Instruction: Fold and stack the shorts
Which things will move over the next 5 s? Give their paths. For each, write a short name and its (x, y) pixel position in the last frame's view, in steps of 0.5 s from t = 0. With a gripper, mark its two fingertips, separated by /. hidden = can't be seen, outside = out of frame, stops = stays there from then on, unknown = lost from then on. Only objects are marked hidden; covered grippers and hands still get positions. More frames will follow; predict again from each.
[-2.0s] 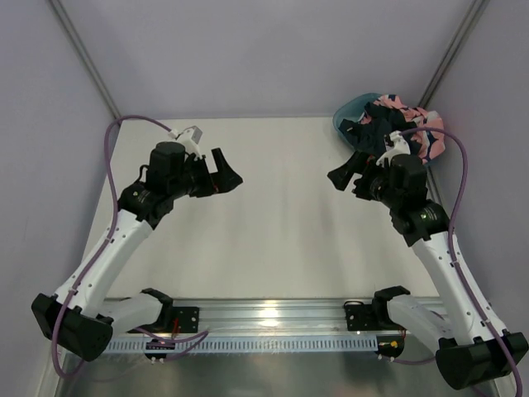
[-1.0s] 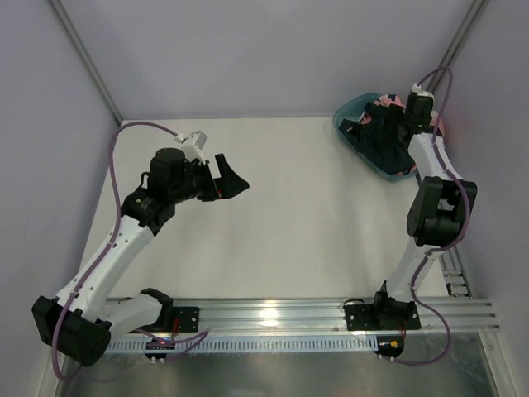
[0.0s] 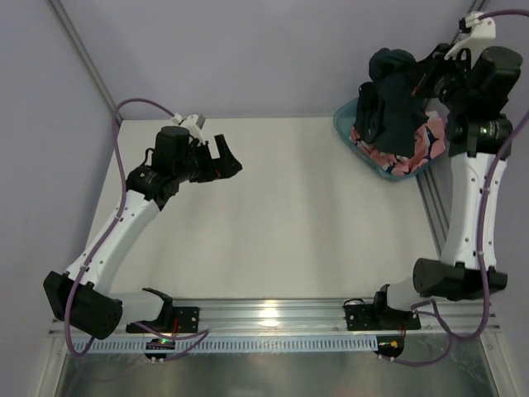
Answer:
dark navy shorts: (392, 106) (325, 220) (313, 230) (312, 230) (312, 230) (313, 231) (281, 196) (241, 156) (250, 182) (258, 205) (258, 205)
robot's left gripper: (215, 170)/(241, 166) (196, 174)/(222, 166) (207, 192)/(230, 184) (226, 218)/(248, 211) (233, 221)/(253, 215) (246, 216)/(249, 215) (231, 184)/(231, 184) (187, 113)/(187, 113) (226, 227)/(226, 227) (216, 210)/(231, 205) (175, 225)/(190, 213)
robot's right gripper: (403, 68)/(404, 68) (282, 203)/(283, 202) (283, 190)/(296, 186) (276, 173)/(288, 170) (260, 187)/(276, 180) (271, 185)/(279, 182) (262, 145)/(262, 145) (267, 57)/(267, 57) (311, 200)/(311, 200) (335, 198)/(347, 201) (284, 236)/(296, 229)

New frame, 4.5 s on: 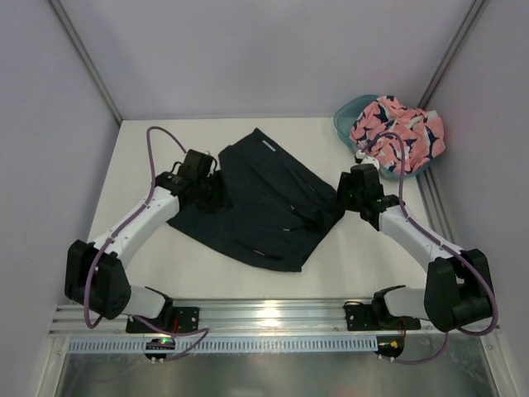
dark navy shorts: (258, 205) (258, 205) (258, 205) (256, 204) (254, 204) (242, 202) (236, 201) (234, 205) (230, 212) (226, 219) (234, 224)
robot's left gripper: (216, 210)/(231, 205) (175, 225)/(190, 213) (163, 234)/(177, 220) (168, 217)/(168, 217) (166, 211)/(166, 211) (142, 190)/(142, 190) (152, 203)/(152, 203) (152, 204)/(152, 204) (150, 204)/(150, 204) (140, 181)/(140, 181) (175, 165)/(175, 165)
robot's right gripper: (335, 198)/(347, 201) (283, 236)/(296, 229) (283, 261)/(297, 247) (282, 276)/(291, 260) (280, 274)/(280, 273) (239, 271)/(239, 271) (237, 282)/(242, 271) (236, 286)/(241, 275) (235, 281)/(235, 281) (210, 286)/(210, 286) (233, 282)/(233, 282)

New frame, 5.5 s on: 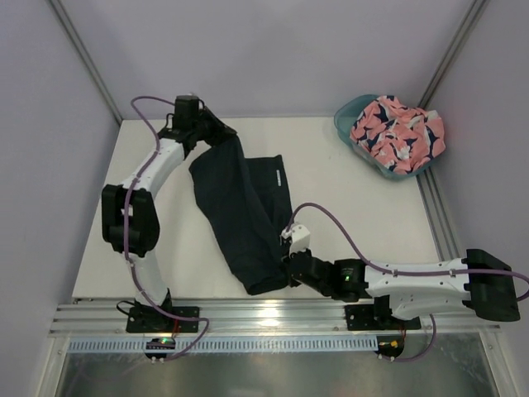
dark navy shorts: (246, 211) (255, 214) (257, 215) (257, 215) (257, 215) (259, 212) (260, 212) (260, 213) (260, 213) (261, 210) (261, 205)
robot's left gripper: (235, 133)/(235, 133) (281, 144)/(283, 142) (251, 150)/(262, 144) (213, 190)/(226, 185) (213, 174)/(224, 169) (221, 161)/(222, 161) (214, 143)/(221, 140) (227, 183)/(237, 180) (246, 244)/(255, 244) (243, 240)/(253, 239) (242, 201)/(253, 199)
robot's right gripper: (281, 266)/(281, 266) (293, 271)/(297, 270) (280, 255)/(293, 252) (277, 256)/(290, 252) (287, 265)/(300, 262) (287, 266)/(299, 264) (276, 258)/(288, 255) (289, 205)/(303, 205) (290, 177)/(300, 178) (287, 172)/(295, 173) (296, 161)/(304, 162)

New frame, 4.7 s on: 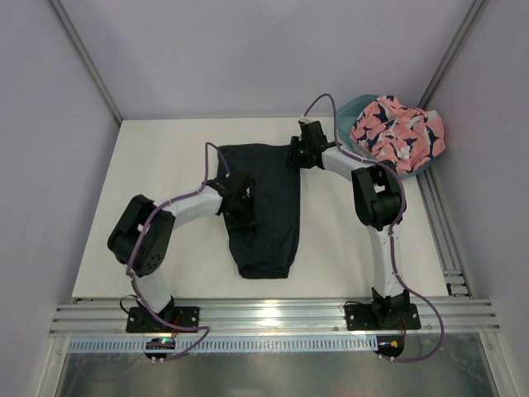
robot's left gripper: (245, 231)/(255, 229) (238, 204)/(249, 202) (238, 246)/(248, 244) (230, 257)/(241, 255) (224, 259)/(241, 254) (230, 270)/(244, 264) (236, 267)/(245, 263) (240, 260)/(240, 260) (233, 245)/(233, 245) (230, 245)/(230, 245) (211, 241)/(222, 235)
robot's right gripper: (288, 165)/(295, 166) (299, 171)/(307, 171) (273, 234)/(276, 232) (280, 260)/(284, 259) (280, 256)/(283, 255) (282, 259)/(286, 258) (284, 260)/(287, 259) (275, 256)/(288, 249) (246, 273)/(256, 250) (244, 262)/(252, 242) (247, 264)/(247, 262)

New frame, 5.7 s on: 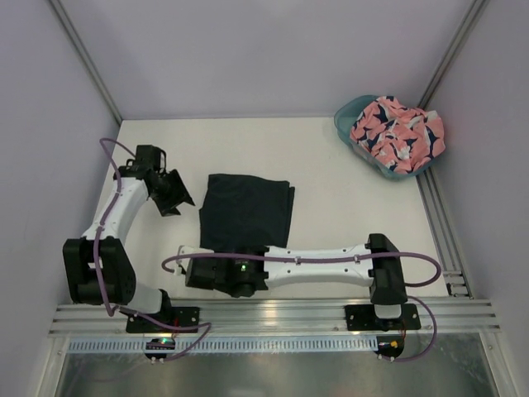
dark navy shorts: (246, 218) (247, 209) (248, 194) (251, 188) (248, 203) (245, 213) (245, 210) (244, 205) (244, 205) (241, 205) (239, 205)
robot's left gripper: (180, 212)/(193, 204) (183, 195)/(195, 186) (186, 186)/(197, 177) (190, 182)/(201, 173) (193, 181)/(203, 173) (188, 188)/(199, 180) (180, 184)/(191, 175) (191, 202)/(202, 193) (199, 209)/(210, 202) (191, 215)/(202, 208) (209, 182)/(221, 179)
robot's right gripper: (234, 263)/(235, 261) (239, 214)/(240, 212) (249, 184)/(250, 182) (251, 189)/(252, 187) (237, 236)/(238, 233) (236, 229)/(236, 227) (247, 188)/(249, 184) (254, 164)/(263, 154) (270, 206)/(281, 198) (278, 224)/(288, 219) (277, 216)/(288, 211)

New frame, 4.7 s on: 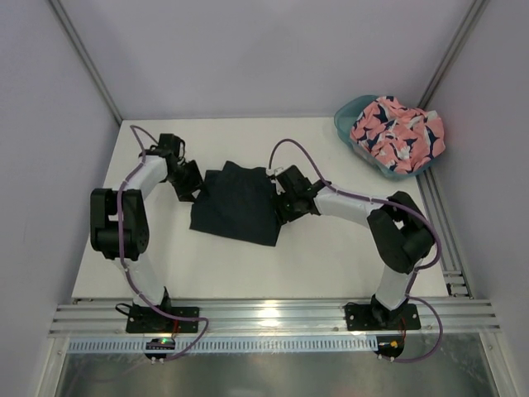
dark navy shorts: (239, 205) (239, 205) (225, 204) (198, 202) (195, 202) (198, 201) (196, 193) (190, 186) (184, 187) (171, 189) (151, 192)
robot's left gripper: (198, 201)/(209, 194) (226, 185)/(235, 183) (217, 187)/(226, 182) (169, 195)/(178, 186) (211, 193)/(222, 192) (221, 202)/(231, 201) (227, 175)/(235, 172) (201, 171)/(210, 167) (170, 168)/(177, 165) (149, 186)/(153, 184) (126, 194)/(132, 190)
robot's right gripper: (278, 221)/(288, 217) (279, 210)/(289, 205) (282, 203)/(293, 198) (284, 203)/(295, 198) (285, 201)/(296, 195) (289, 201)/(300, 195) (295, 193)/(307, 187) (296, 195)/(308, 189) (298, 202)/(310, 197) stops

